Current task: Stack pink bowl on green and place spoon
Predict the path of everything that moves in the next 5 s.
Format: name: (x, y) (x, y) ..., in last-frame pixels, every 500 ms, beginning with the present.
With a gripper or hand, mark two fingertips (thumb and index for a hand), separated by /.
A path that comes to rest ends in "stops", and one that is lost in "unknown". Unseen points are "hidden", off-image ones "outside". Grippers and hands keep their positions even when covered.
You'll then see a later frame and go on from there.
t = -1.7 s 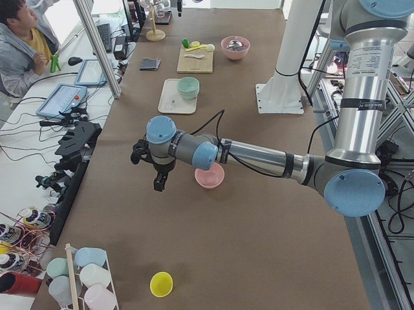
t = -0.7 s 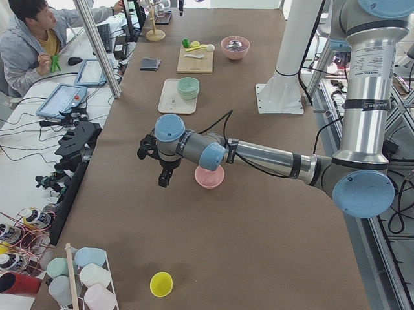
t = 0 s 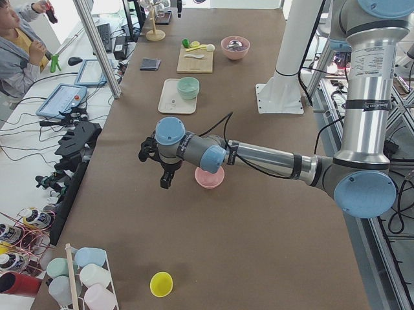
small pink bowl: (210, 176) (210, 176) (210, 176) (210, 176) (210, 176) (210, 176) (210, 176) (205, 162) (192, 124) (178, 87) (182, 83)
left gripper: (164, 188)/(167, 189) (163, 186)/(166, 187) (164, 184)/(167, 185) (166, 183)/(169, 184) (172, 186)/(176, 187) (184, 192)/(188, 192) (194, 194)/(198, 194) (195, 178)/(199, 176) (184, 136)/(188, 135) (173, 94)/(176, 94) (178, 88)/(180, 87)
right gripper: (180, 17)/(180, 15) (178, 20)/(178, 18) (177, 25)/(177, 23) (175, 28)/(175, 26) (174, 31)/(174, 29) (174, 36)/(174, 34) (173, 39)/(173, 37) (174, 41)/(174, 39) (176, 44)/(176, 42) (178, 47)/(178, 45) (178, 48)/(178, 46)
human hand on the left: (40, 43)/(45, 47) (36, 34)/(41, 39) (35, 31)/(40, 37) (36, 32)/(41, 39) (36, 32)/(41, 39) (33, 31)/(38, 36) (32, 31)/(37, 35) (34, 35)/(39, 39) (37, 41)/(42, 45) (40, 48)/(45, 52) (40, 48)/(45, 52)
human hand on the right: (47, 8)/(49, 3) (42, 34)/(46, 32) (41, 43)/(45, 42) (42, 43)/(46, 41) (42, 44)/(47, 41) (41, 43)/(45, 41) (40, 44)/(44, 42) (39, 42)/(43, 39) (33, 33)/(38, 30) (27, 24)/(33, 20) (23, 16)/(29, 12)

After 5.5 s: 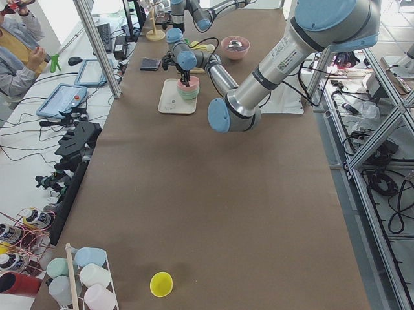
left gripper: (185, 87)/(188, 85) (180, 89)/(183, 89) (176, 90)/(180, 91) (176, 90)/(179, 91) (176, 95)/(180, 96) (177, 106)/(180, 107) (175, 116)/(178, 117) (168, 135)/(172, 136) (162, 155)/(166, 155) (160, 163)/(165, 164) (159, 172)/(164, 172)
right gripper: (179, 48)/(179, 46) (185, 52)/(185, 50) (189, 54)/(189, 52) (188, 55)/(188, 53) (183, 58)/(183, 56) (172, 64)/(172, 62) (177, 64)/(177, 62) (179, 45)/(179, 43) (180, 27)/(180, 25) (182, 25)/(182, 23) (184, 23)/(184, 21)
human hand on the left: (39, 47)/(44, 51) (38, 47)/(44, 51) (37, 45)/(42, 48) (34, 39)/(39, 42) (32, 37)/(37, 39) (32, 37)/(37, 41) (35, 37)/(40, 41) (39, 39)/(45, 43) (44, 40)/(49, 46) (44, 44)/(49, 50) (43, 48)/(49, 54)
human hand on the right: (19, 8)/(25, 3) (23, 14)/(28, 11) (27, 23)/(32, 20) (34, 35)/(38, 33) (38, 42)/(42, 40) (38, 43)/(43, 41) (40, 43)/(45, 42) (42, 41)/(48, 43) (44, 39)/(50, 44) (54, 30)/(59, 32) (64, 21)/(68, 20)

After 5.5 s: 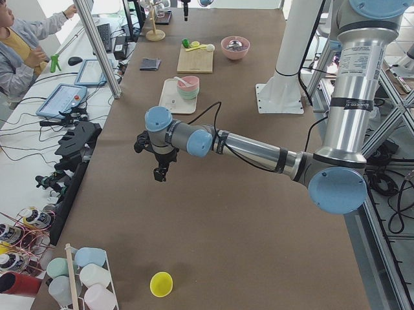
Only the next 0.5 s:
human hand on the right: (74, 11)/(77, 6) (60, 38)/(64, 34)

